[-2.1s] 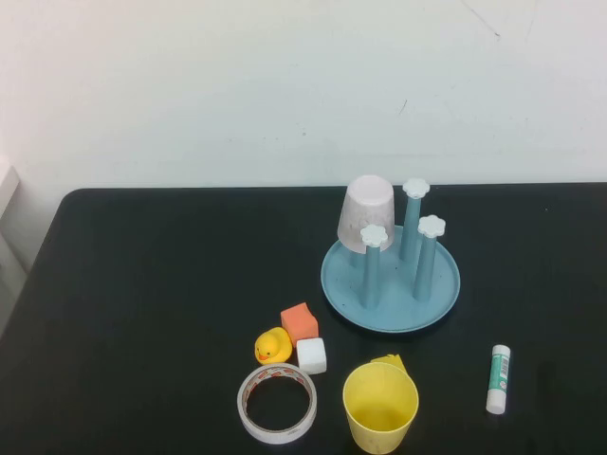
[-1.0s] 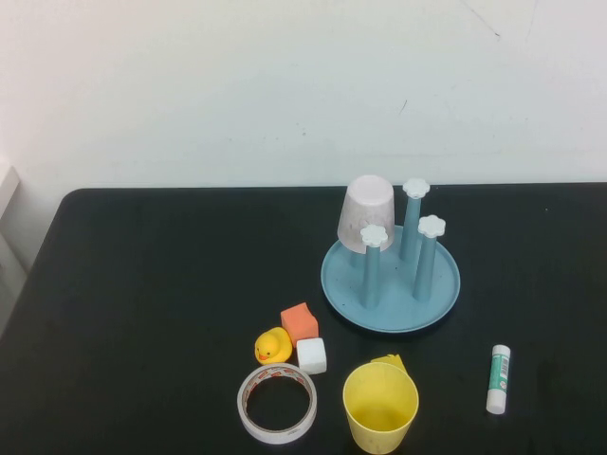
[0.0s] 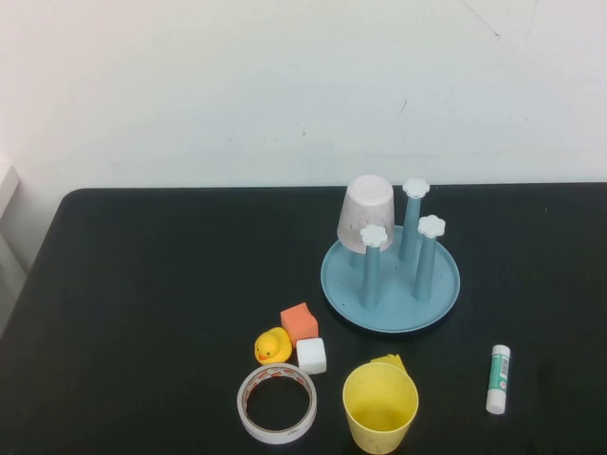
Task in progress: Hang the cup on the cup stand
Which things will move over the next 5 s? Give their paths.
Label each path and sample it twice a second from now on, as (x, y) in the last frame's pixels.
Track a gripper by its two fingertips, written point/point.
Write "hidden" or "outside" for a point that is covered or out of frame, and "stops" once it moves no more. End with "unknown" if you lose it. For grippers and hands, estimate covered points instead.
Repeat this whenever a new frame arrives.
yellow cup: (380, 408) (380, 408) (380, 408) (380, 408) (380, 408) (378, 407) (364, 395) (320, 349) (224, 278) (183, 239) (225, 247)
robot's left gripper: outside outside (65, 400)/(65, 400) (200, 322)/(200, 322) (327, 370)/(340, 383) (360, 396)/(396, 423) (374, 402)/(375, 403) (327, 343)/(328, 344) (188, 290)/(189, 291) (154, 197)/(156, 197) (246, 240)/(247, 241)
robot's right gripper: outside outside outside outside outside outside outside outside outside outside (456, 268)/(455, 316)

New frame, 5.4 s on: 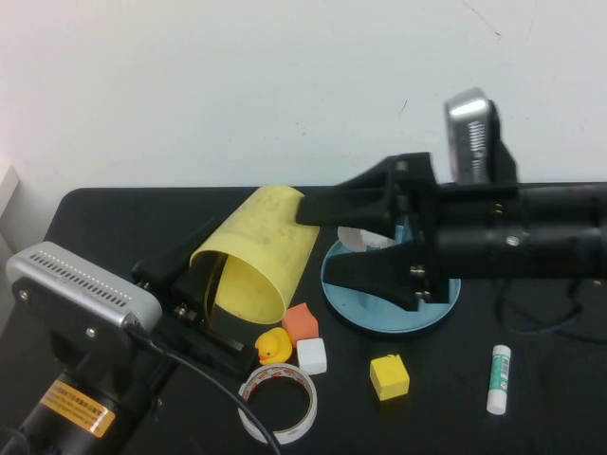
yellow cup: (258, 254) (256, 253) (253, 247) (308, 174) (391, 123) (414, 142) (417, 159) (432, 180) (427, 207) (426, 212) (426, 212)
robot's left gripper: (240, 238)/(241, 238) (238, 237)/(240, 237) (232, 232)/(237, 235) (247, 250)/(278, 271) (218, 338)/(220, 340) (207, 380)/(207, 380) (207, 380)/(207, 380) (205, 379)/(205, 379) (202, 376)/(202, 376) (187, 402)/(187, 403) outside
robot's right gripper: (300, 210)/(324, 265) (247, 192)/(275, 251) (231, 196)/(260, 248) (277, 123)/(305, 159) (387, 96)/(426, 83) (401, 149)/(438, 119) (388, 163)/(422, 136) (411, 180)/(452, 155) (412, 98)/(453, 79) (522, 28)/(523, 27) outside

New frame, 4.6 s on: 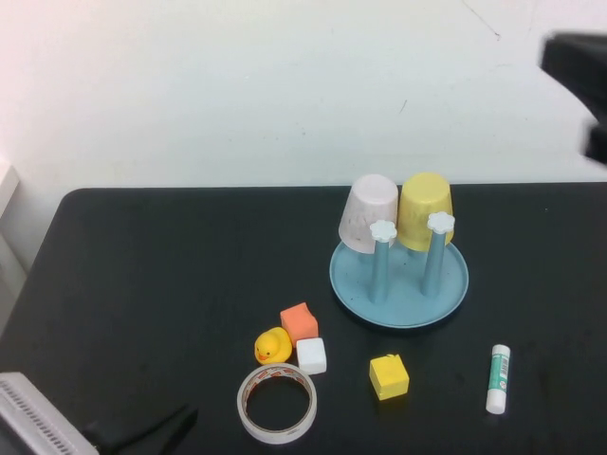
robot's left gripper: (192, 416)/(192, 417) outside outside outside outside outside outside outside outside outside outside
robot's right gripper: (546, 48)/(546, 48) outside outside outside outside outside outside stops

